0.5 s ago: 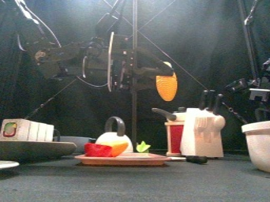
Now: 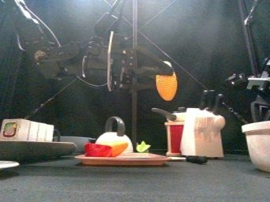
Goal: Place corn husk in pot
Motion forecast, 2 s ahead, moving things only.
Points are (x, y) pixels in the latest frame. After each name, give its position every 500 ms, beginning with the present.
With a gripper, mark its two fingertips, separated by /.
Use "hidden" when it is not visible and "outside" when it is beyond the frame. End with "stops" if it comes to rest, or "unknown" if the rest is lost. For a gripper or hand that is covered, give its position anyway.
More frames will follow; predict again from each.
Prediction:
right gripper: (259, 132)/(268, 132) (268, 115)/(268, 118) outside outside outside

